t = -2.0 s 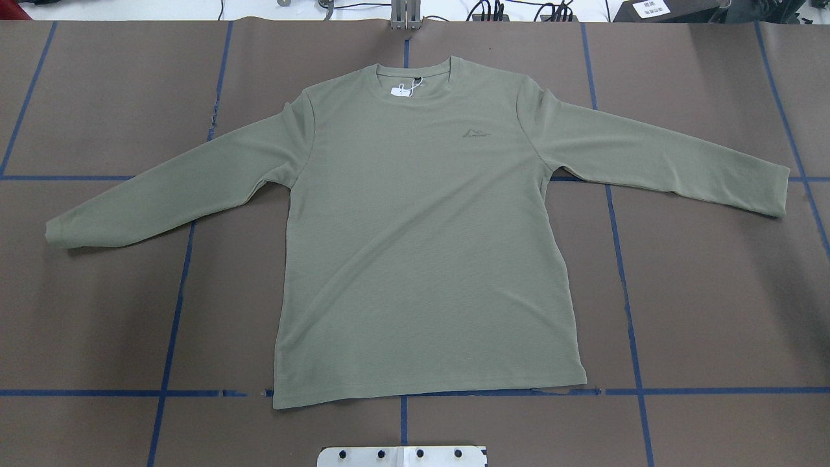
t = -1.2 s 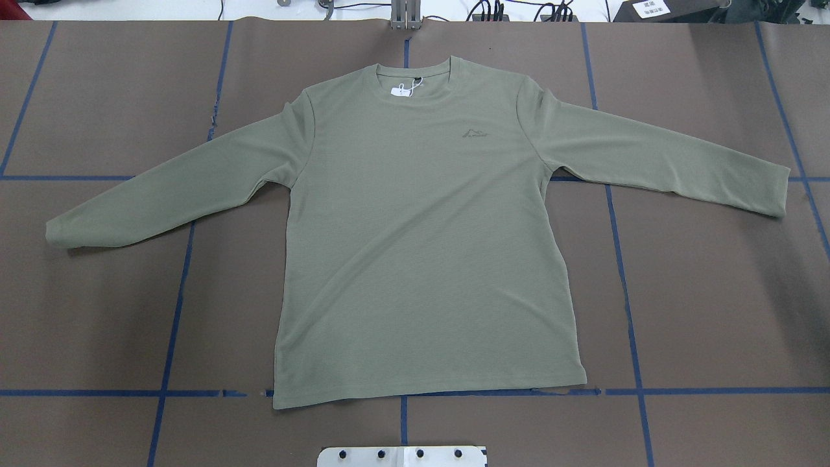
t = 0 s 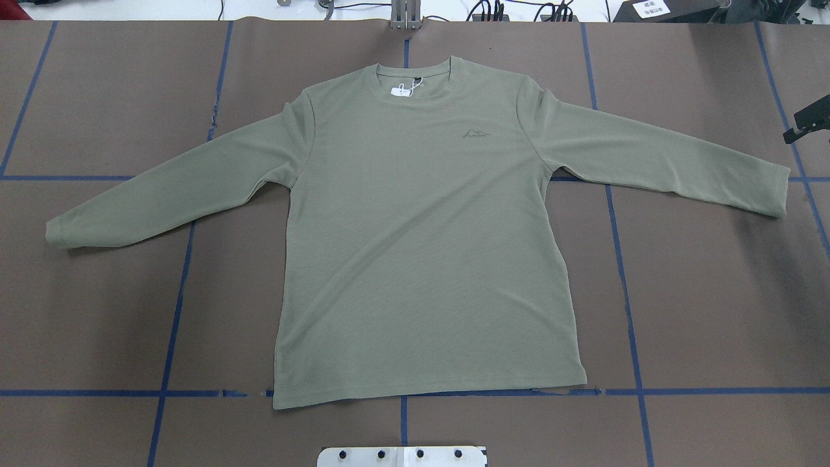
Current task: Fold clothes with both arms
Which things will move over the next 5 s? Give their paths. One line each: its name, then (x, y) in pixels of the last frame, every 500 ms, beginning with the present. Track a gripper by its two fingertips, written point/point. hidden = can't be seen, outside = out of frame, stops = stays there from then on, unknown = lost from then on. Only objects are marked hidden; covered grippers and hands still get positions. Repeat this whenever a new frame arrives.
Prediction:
green long-sleeve shirt: (419, 221) (419, 221) (419, 221) (419, 221) (419, 221) (419, 221) (416, 221) (404, 223) (390, 226) stops
robot's right gripper: (779, 140)/(821, 146) (763, 149)/(801, 157) (768, 160)/(803, 168) (765, 169)/(799, 176) (766, 174)/(792, 179) (776, 175)/(778, 175) (759, 153)/(761, 153) (630, 133)/(632, 133) (433, 127)/(435, 128) (314, 136)/(316, 137) (301, 143)/(303, 144)

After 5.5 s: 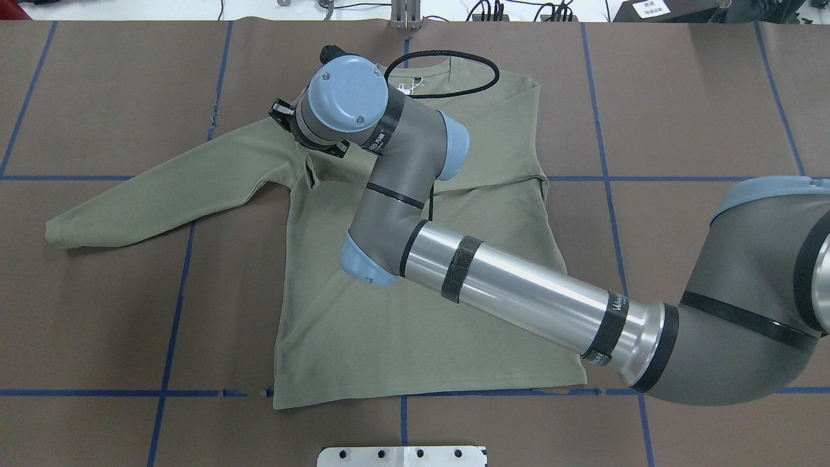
green long-sleeve shirt: (385, 228) (385, 228) (385, 228) (385, 228) (385, 228) (385, 228) (385, 228) (389, 229) (396, 229) (408, 230) (419, 234)
robot's left gripper: outside outside outside outside/(34, 205) (27, 228)/(62, 223) (37, 231)/(67, 227) (47, 231)/(67, 228) (61, 229)/(62, 228) (114, 193)/(115, 192) (287, 137)/(288, 137) (481, 90)/(481, 89)
robot's right gripper: (299, 137)/(301, 138) (272, 127)/(296, 142) (280, 100)/(326, 129) (343, 103)/(386, 131) (357, 108)/(400, 135) (409, 112)/(451, 137) (424, 113)/(465, 137) (429, 115)/(470, 139) (472, 111)/(512, 134) (598, 114)/(638, 132) (691, 126)/(730, 139)

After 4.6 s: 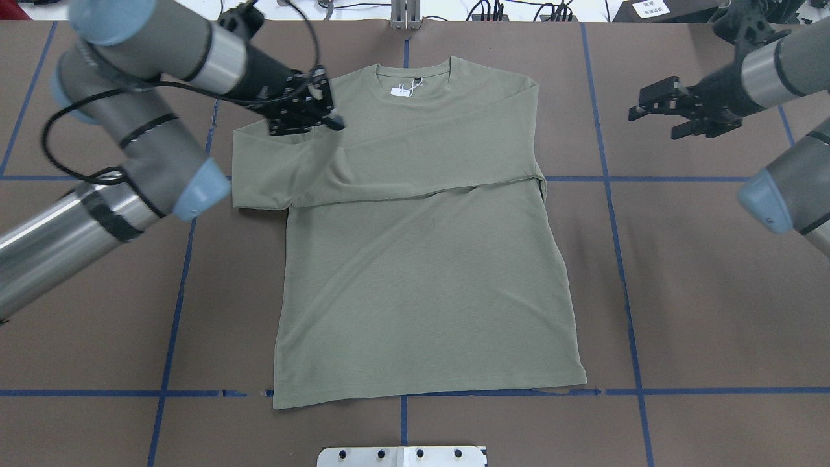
robot's left gripper: (342, 124)/(343, 123) (505, 104)/(505, 104) (531, 136)/(532, 136) (547, 144)/(558, 134) (533, 169)/(565, 143) (442, 207)/(477, 188) (370, 237)/(405, 221) (354, 244)/(389, 228) stops
robot's right gripper: (629, 116)/(668, 133) (701, 129)/(741, 142) (712, 136)/(752, 149) (714, 139)/(754, 152) (678, 154)/(718, 169) (588, 208)/(628, 230) (549, 299)/(591, 323) (551, 344)/(591, 371) (557, 355)/(596, 380) (561, 368)/(599, 393) (566, 374)/(596, 393)

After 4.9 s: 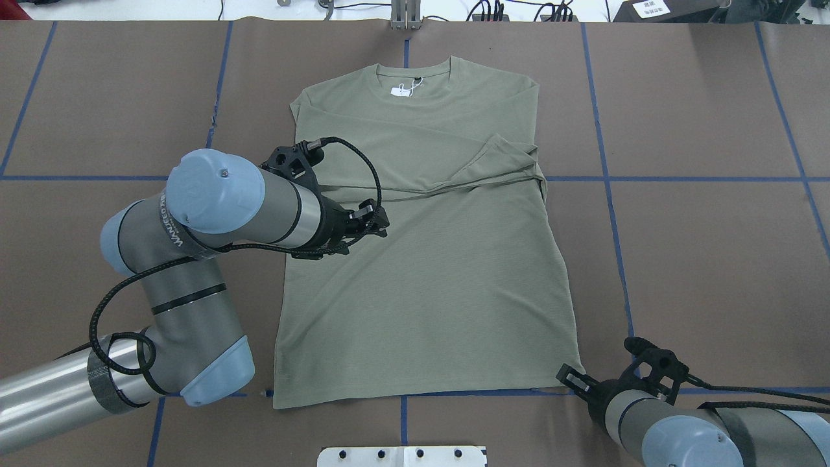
robot's right gripper: (565, 373)/(597, 394) (571, 376)/(597, 393) (585, 388)/(597, 395) (593, 393)/(593, 393) (593, 393)/(593, 393) (584, 387)/(601, 398) (583, 384)/(603, 396) (585, 384)/(603, 395) (586, 387)/(594, 391) (586, 382)/(586, 382) (587, 371)/(587, 371)

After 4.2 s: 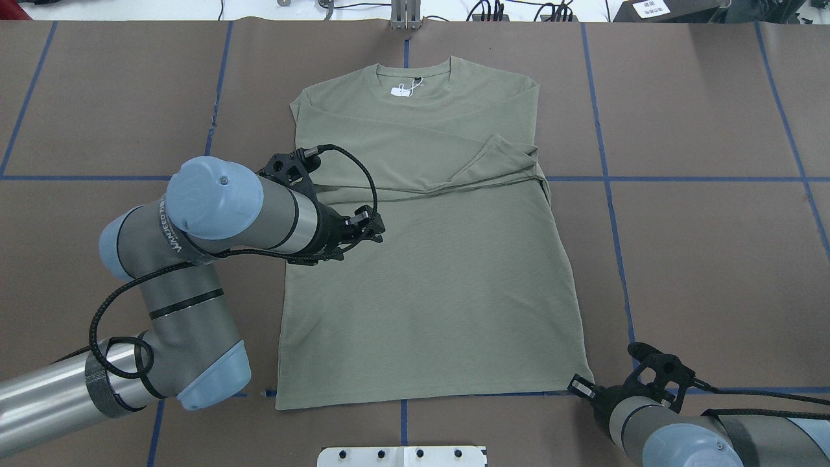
green long-sleeve shirt: (423, 239) (423, 239) (423, 239) (423, 239) (423, 241) (423, 243) (423, 243) (423, 243) (420, 252) (420, 249) (419, 212)
robot's left gripper: (344, 253)/(379, 237) (343, 254)/(379, 237) (342, 255)/(378, 238) (318, 295)/(353, 277) (288, 359)/(325, 342) (275, 401)/(313, 384) (273, 410)/(308, 395) (290, 401)/(294, 399) (261, 409)/(264, 408) (285, 395)/(287, 394) (298, 264)/(300, 263)
robot's right gripper: (588, 386)/(588, 386) (585, 380)/(585, 380) (586, 374)/(586, 374) (582, 402)/(582, 402) (585, 415)/(585, 415) (585, 412)/(585, 412) (585, 408)/(585, 408) (586, 408)/(586, 408) (585, 415)/(585, 415) (587, 399)/(587, 399) (559, 322)/(559, 322)

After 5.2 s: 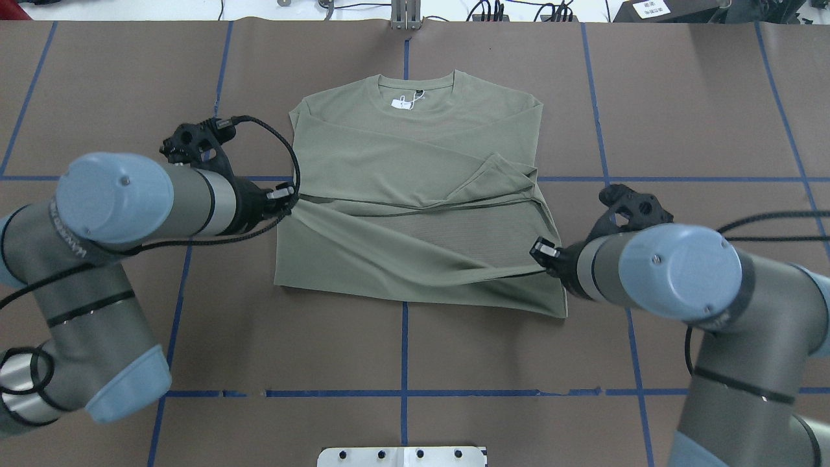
green long-sleeve shirt: (418, 192) (414, 178) (411, 164) (411, 158) stops
robot's left gripper: (285, 209)/(288, 208) (273, 132)/(275, 131) (277, 104)/(279, 103) (284, 99)/(286, 98) (288, 100)/(289, 99) (292, 106)/(294, 105) (291, 109)/(295, 108) (281, 112)/(300, 105) stops
robot's right gripper: (553, 269)/(553, 269) (564, 162)/(564, 162) (553, 112)/(553, 112) (541, 98)/(541, 98) (549, 93)/(549, 93) (546, 92)/(546, 92) (546, 92)/(547, 93) (544, 105)/(561, 113) (554, 168)/(577, 184) (540, 211)/(564, 228) (533, 224)/(557, 241)

